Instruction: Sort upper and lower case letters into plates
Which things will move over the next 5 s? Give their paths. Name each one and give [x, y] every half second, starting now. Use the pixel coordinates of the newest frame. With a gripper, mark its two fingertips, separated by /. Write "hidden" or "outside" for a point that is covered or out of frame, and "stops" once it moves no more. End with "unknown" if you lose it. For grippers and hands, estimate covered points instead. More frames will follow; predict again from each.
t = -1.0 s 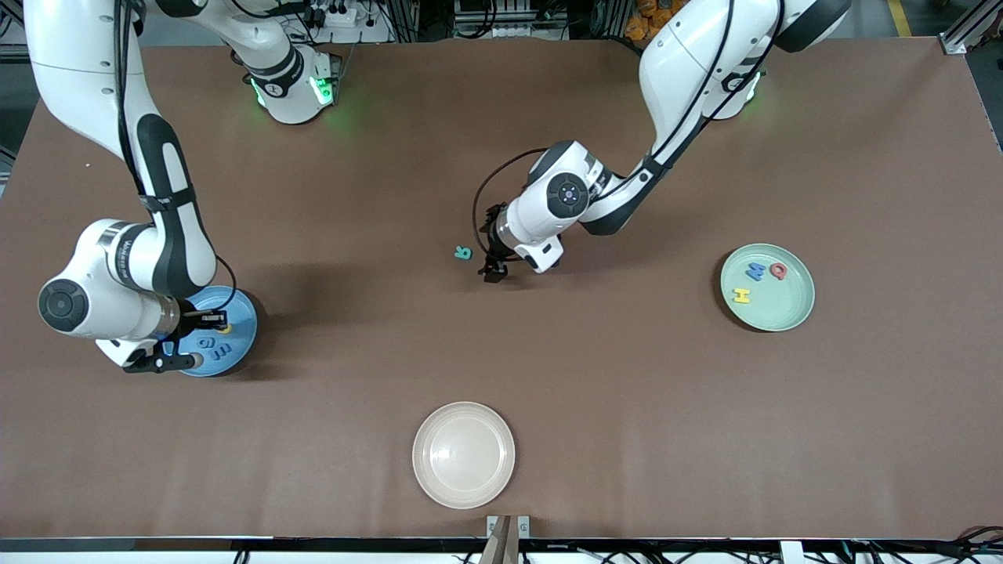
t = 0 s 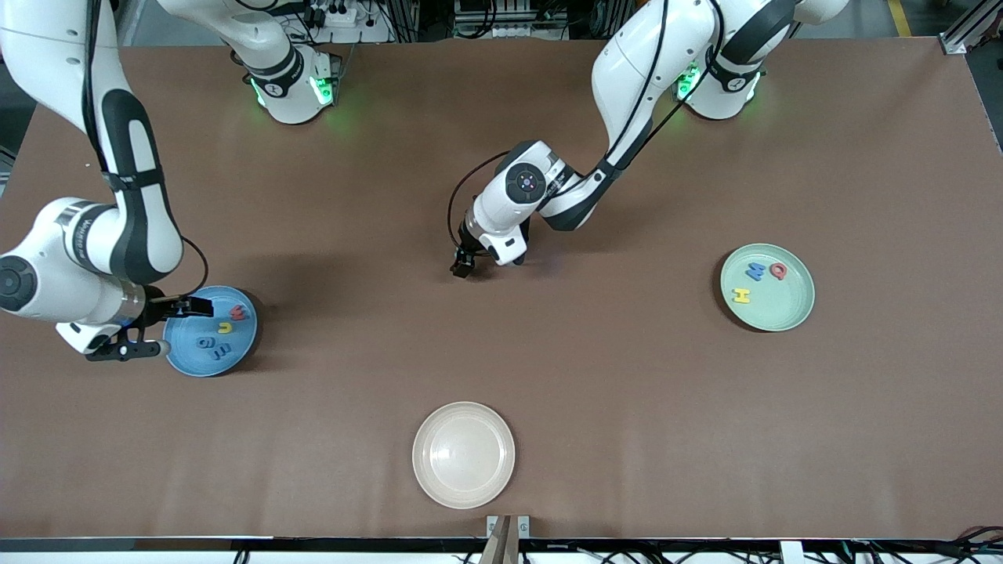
teal letter R: [462, 252] [462, 252] [462, 252] [476, 257] [502, 266] [585, 264] [687, 260] [737, 262] hidden hidden hidden
robot's left gripper: [454, 270]/[460, 235] [457, 271]/[464, 239] [456, 265]/[459, 252] [458, 266]/[460, 254] [494, 274]/[497, 263] [570, 273]/[575, 262] [686, 265]/[694, 257] [736, 263]/[746, 256] [758, 273]/[768, 266] [763, 290]/[773, 284] [761, 299]/[781, 286]
robot's right gripper: [166, 315]/[209, 311] [173, 301]/[214, 300] [181, 286]/[223, 286] [172, 269]/[217, 270] [108, 254]/[158, 257] [51, 223]/[111, 225] [38, 196]/[103, 195] [41, 194]/[107, 189] [36, 188]/[103, 183] stops

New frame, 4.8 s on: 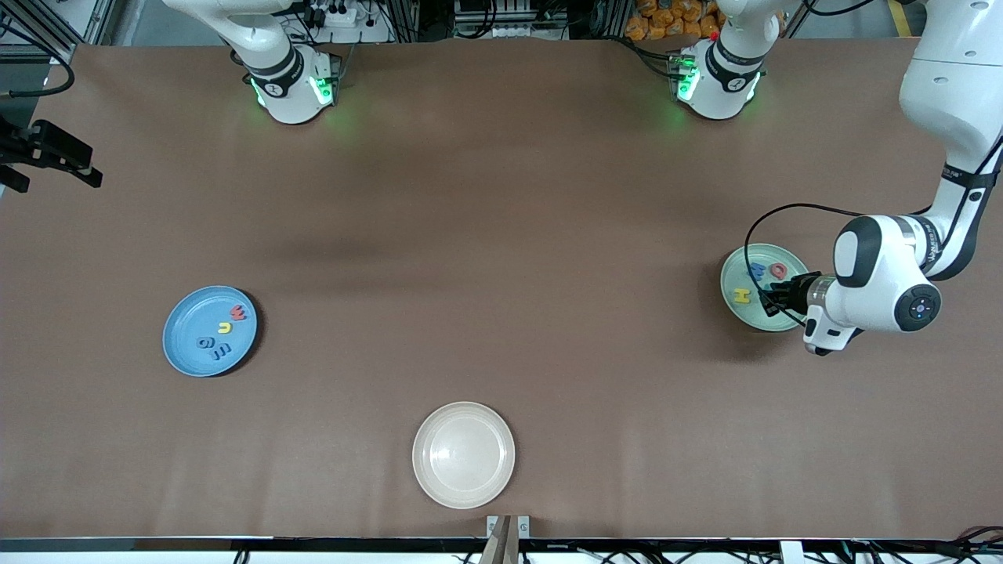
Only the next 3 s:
robot's left gripper: [763, 295]/[773, 288] [759, 303]/[791, 285] [779, 311]/[821, 300] [824, 306]/[876, 294] [858, 275]/[918, 261] [870, 243]/[933, 228] [869, 237]/[934, 222]
robot's right gripper: [33, 187]/[99, 183] [35, 188]/[102, 183] [24, 179]/[93, 175] [18, 169]/[87, 165] stops

